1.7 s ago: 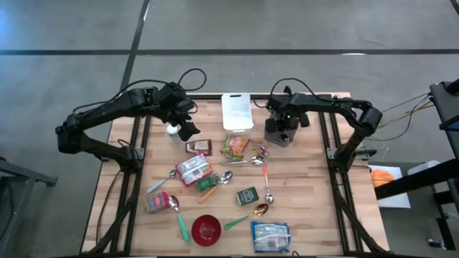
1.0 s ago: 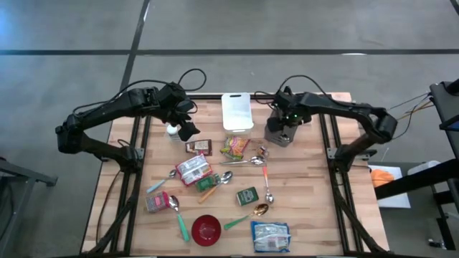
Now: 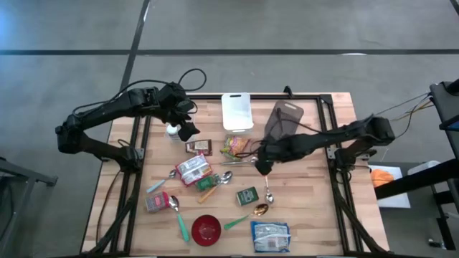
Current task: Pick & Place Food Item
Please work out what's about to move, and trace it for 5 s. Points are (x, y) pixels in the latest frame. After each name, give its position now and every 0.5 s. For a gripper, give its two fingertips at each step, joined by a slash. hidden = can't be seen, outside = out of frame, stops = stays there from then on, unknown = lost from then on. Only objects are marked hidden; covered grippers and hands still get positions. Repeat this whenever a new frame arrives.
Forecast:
green and yellow snack packet: (235, 147) (235, 147) (235, 147) (235, 147) (235, 147) (235, 148) (237, 147) (239, 133) (240, 114) (242, 110) (237, 116)
robot's right gripper: (263, 159)/(270, 152) (245, 164)/(250, 156) (237, 164)/(241, 154) (239, 159)/(242, 150) (240, 160)/(243, 154) (241, 158)/(241, 158) (241, 153)/(241, 153) (245, 130)/(245, 130) (245, 113)/(245, 113) (245, 108)/(245, 108) (237, 114)/(237, 114)

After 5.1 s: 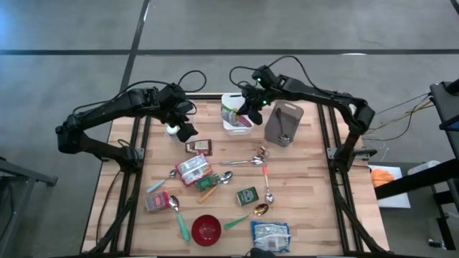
robot's right gripper: (236, 114)/(236, 114) (237, 119)/(237, 119) (239, 120)/(239, 120) (245, 120)/(245, 120) (247, 121)/(247, 119) (247, 122)/(248, 116) (253, 120)/(257, 113) (265, 147)/(272, 141) (271, 173)/(281, 169) (266, 192)/(275, 188) (255, 198)/(263, 193)

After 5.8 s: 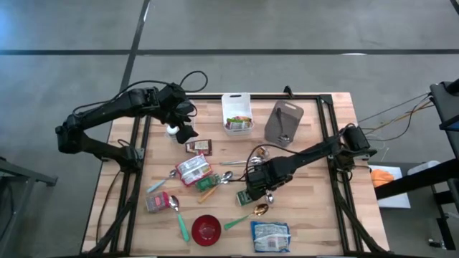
spoon with orange handle: (268, 185) (268, 185) (268, 184) (268, 182) (273, 163) (278, 144) (283, 125) stops
robot's right gripper: (263, 192)/(271, 187) (265, 188)/(268, 187) (267, 188)/(267, 188) (265, 184)/(265, 184) (269, 148)/(269, 148) (279, 119)/(279, 119) (282, 124)/(282, 124) (283, 126)/(283, 126) (282, 127)/(282, 127) (281, 128)/(281, 128) (275, 128)/(282, 126)

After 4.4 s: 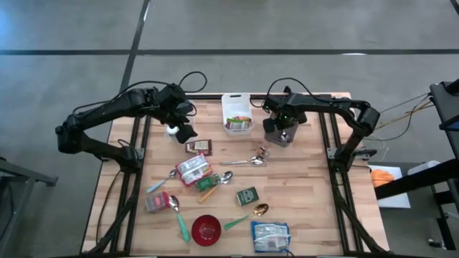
robot's left gripper: (189, 122)/(197, 135) (189, 122)/(197, 135) (189, 122)/(197, 135) (203, 117)/(209, 131) (203, 123)/(209, 136) stops
robot's right gripper: (281, 128)/(281, 128) (277, 129)/(282, 128) (276, 131)/(284, 127) (267, 155)/(274, 148) (262, 157)/(269, 150) (257, 158)/(263, 151) (261, 159)/(267, 152) (258, 159)/(265, 153) (258, 149)/(267, 146) stops

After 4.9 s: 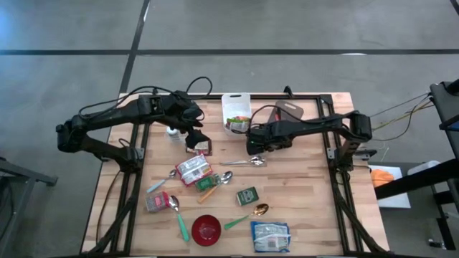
small shiny wrapped snack: (263, 152) (263, 152) (263, 153) (263, 153) (261, 146) (249, 132) (237, 118) (232, 113) stops
robot's left gripper: (203, 126)/(209, 139) (203, 128)/(209, 141) (202, 128)/(208, 141) (202, 128)/(208, 142) (202, 129)/(208, 142) (209, 120)/(219, 134) (220, 110)/(233, 125) (224, 103)/(238, 118) (228, 103)/(243, 117) (229, 106)/(243, 121) (231, 107)/(241, 117)
robot's right gripper: (260, 149)/(270, 147) (258, 151)/(267, 149) (260, 151)/(267, 149) (258, 150)/(265, 148) (254, 144)/(261, 143) (238, 113)/(243, 115) (231, 102)/(233, 105) (229, 105)/(231, 108) stops

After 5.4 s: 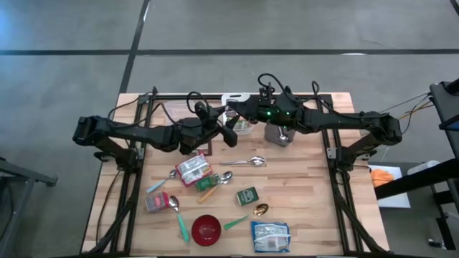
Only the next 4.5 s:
small shiny wrapped snack: (231, 112) (232, 110) (233, 111) (233, 111) (232, 111) (230, 113) (228, 114) (228, 116) (232, 133) (237, 150)
robot's left gripper: (231, 106)/(241, 115) (232, 106)/(239, 113) (236, 112)/(238, 114) (232, 111)/(240, 118) (227, 107)/(235, 114) (230, 117)/(236, 126) (224, 118)/(232, 125) (224, 115)/(234, 126) (235, 131)/(239, 154) (241, 145)/(239, 166)
robot's right gripper: (227, 104)/(229, 107) (228, 103)/(230, 106) (228, 102)/(231, 105) (229, 102)/(231, 104) (229, 104)/(232, 106) (228, 105)/(231, 106) (227, 105)/(230, 105) (224, 110)/(227, 110) (229, 140)/(230, 139) (236, 155)/(236, 154)

